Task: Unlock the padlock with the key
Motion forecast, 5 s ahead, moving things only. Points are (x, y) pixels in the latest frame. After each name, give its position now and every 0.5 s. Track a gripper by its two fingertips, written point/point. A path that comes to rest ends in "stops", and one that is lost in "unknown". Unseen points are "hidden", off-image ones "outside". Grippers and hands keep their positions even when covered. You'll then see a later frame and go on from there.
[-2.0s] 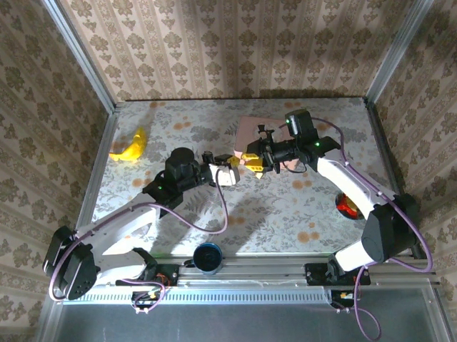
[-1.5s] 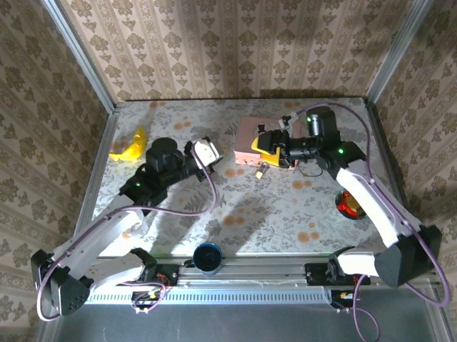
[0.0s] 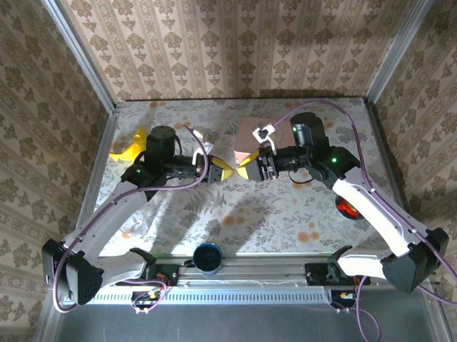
small metal key: (236, 170) (232, 171) (231, 172) (230, 173) (229, 174) (230, 173) (244, 171) (268, 167) (287, 174) (304, 179) (312, 180)
robot's left gripper: (231, 171)/(232, 172) (230, 173)/(230, 174) (229, 176)/(229, 176) (228, 176)/(228, 177) (226, 176)/(227, 176) (225, 174)/(226, 176) (205, 144)/(218, 155) (195, 147)/(217, 150) (215, 164)/(240, 169) (234, 162)/(258, 170) (248, 163)/(266, 171)
robot's right gripper: (239, 171)/(241, 166) (232, 175)/(235, 169) (230, 177)/(232, 172) (231, 177)/(232, 174) (232, 178)/(232, 177) (233, 176)/(233, 175) (241, 172)/(241, 172) (271, 166)/(272, 166) (290, 179)/(291, 179) (308, 185)/(309, 185) (315, 184)/(315, 184)

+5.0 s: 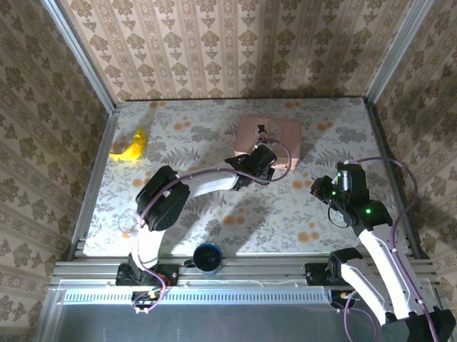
pink tin box: (268, 143) (268, 143) (266, 143) (263, 143) (260, 143) (251, 148) (236, 155) (240, 155) (245, 153) (252, 149) (252, 149)
small metal key: (313, 180) (313, 179) (311, 178) (309, 177) (307, 176) (303, 177) stops
robot's left gripper: (249, 164)/(266, 171) (250, 165)/(264, 173) (252, 167)/(262, 172) (253, 167)/(259, 169) (246, 169)/(251, 170) (234, 174)/(239, 174) (216, 184)/(222, 183) (226, 185)/(232, 184) (233, 184)/(242, 184) (246, 179)/(259, 179) (242, 180)/(262, 181)
robot's right gripper: (315, 184)/(315, 184) (315, 183)/(315, 183) (314, 183)/(314, 184) (311, 181)/(311, 182) (309, 180)/(309, 180) (304, 181)/(305, 181) stops

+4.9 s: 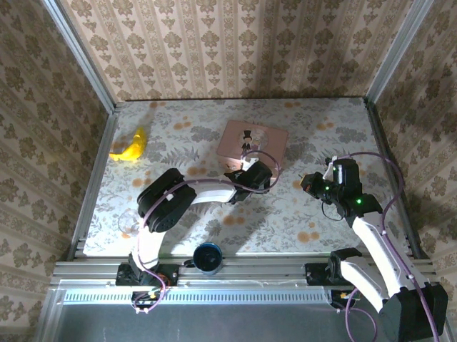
robot's left gripper: (244, 179)/(264, 180) (243, 179)/(262, 181) (241, 180)/(260, 183) (243, 178)/(262, 180) (240, 177)/(263, 180) (240, 178)/(261, 180) (243, 176)/(261, 178) (235, 174)/(254, 176) (235, 174)/(251, 176) (239, 174)/(253, 175) (240, 177)/(250, 178)

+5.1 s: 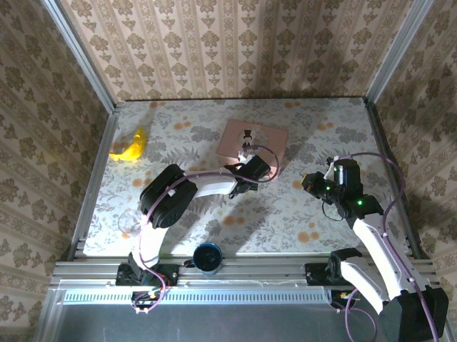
pink tin box: (252, 149) (252, 149) (249, 147) (216, 155) (225, 152) (233, 150) stops
small metal key: (301, 176) (298, 187) (296, 185) (288, 183) (277, 187) (267, 190) (261, 187) (257, 187) (254, 185) stops
robot's left gripper: (240, 177)/(249, 178) (244, 177)/(250, 177) (239, 174)/(244, 172) (212, 184)/(217, 182) (240, 179)/(245, 176) (243, 179)/(249, 176) stops
robot's right gripper: (303, 180)/(304, 180) (300, 190)/(300, 190) (298, 189)/(298, 189) (290, 186)/(290, 187) (288, 190)/(289, 190) (271, 193)/(271, 193) (263, 191)/(264, 191) (260, 190)/(260, 191) (258, 188)/(258, 188) stops

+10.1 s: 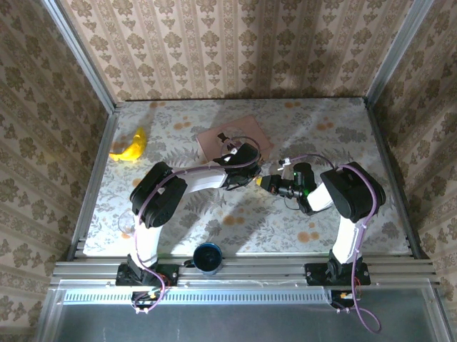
robot's right gripper: (258, 181)/(259, 181) (259, 180)/(259, 180) (259, 180)/(259, 180) (259, 180)/(260, 180) (259, 179)/(260, 179) (259, 179)/(259, 179) (259, 178)/(259, 178) (259, 173)/(262, 174) (261, 172)/(265, 174) (267, 178)/(271, 179) (267, 180)/(270, 181)

